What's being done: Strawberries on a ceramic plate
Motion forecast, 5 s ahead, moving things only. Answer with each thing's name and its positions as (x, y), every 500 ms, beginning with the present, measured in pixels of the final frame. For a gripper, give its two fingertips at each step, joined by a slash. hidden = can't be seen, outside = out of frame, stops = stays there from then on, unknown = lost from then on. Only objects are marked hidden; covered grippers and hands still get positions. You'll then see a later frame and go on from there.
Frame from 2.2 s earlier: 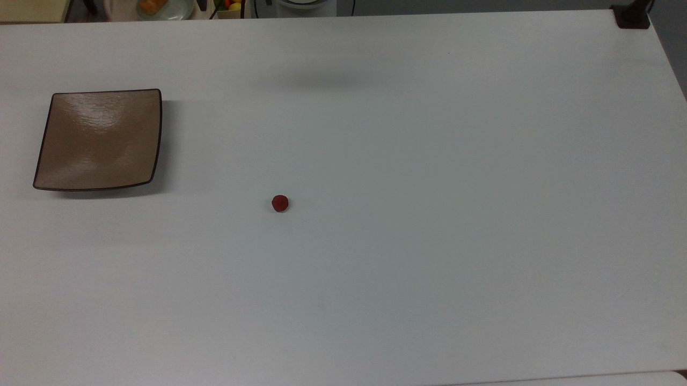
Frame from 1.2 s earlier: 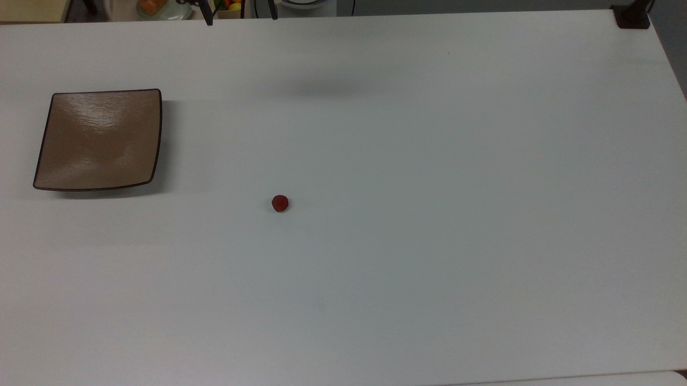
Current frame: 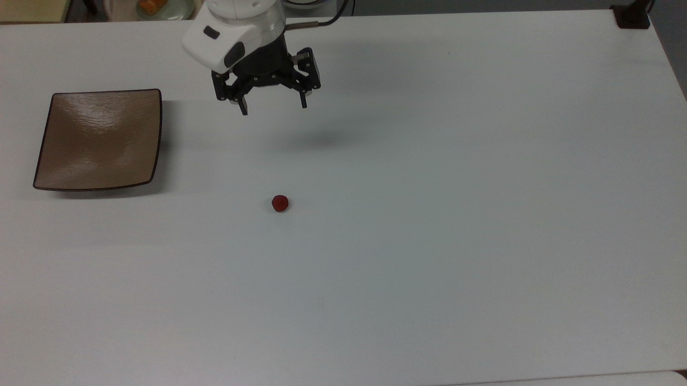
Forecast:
red strawberry: (280, 203) (280, 203) (280, 203) (280, 203) (280, 203) (280, 203) (280, 203) (281, 203) (274, 195) (254, 165) (216, 120)
gripper: (247, 110)/(301, 103) (247, 142)/(300, 136) (245, 165)/(296, 161) (250, 182)/(299, 178) (252, 194)/(300, 190) (253, 201)/(298, 197) (256, 205)/(296, 201) (273, 205)/(289, 203) (271, 205)/(287, 203) (245, 167)/(262, 166) (208, 115)/(226, 113)

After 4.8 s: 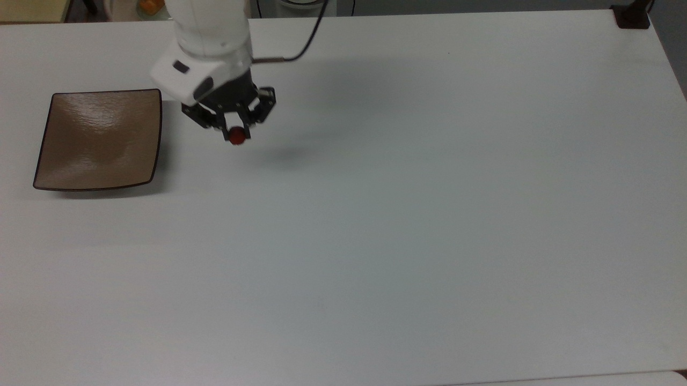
red strawberry: (237, 135) (187, 99) (155, 86) (120, 102) (104, 131) (109, 148) stops
gripper: (226, 134)/(244, 133) (177, 95)/(196, 92) (145, 88)/(163, 84) (115, 101)/(133, 97) (94, 136)/(111, 133) (102, 152)/(119, 150) (94, 153)/(127, 148) (75, 133)/(127, 125) (88, 55)/(147, 51) (154, 4)/(214, 5) (216, 9)/(276, 7)

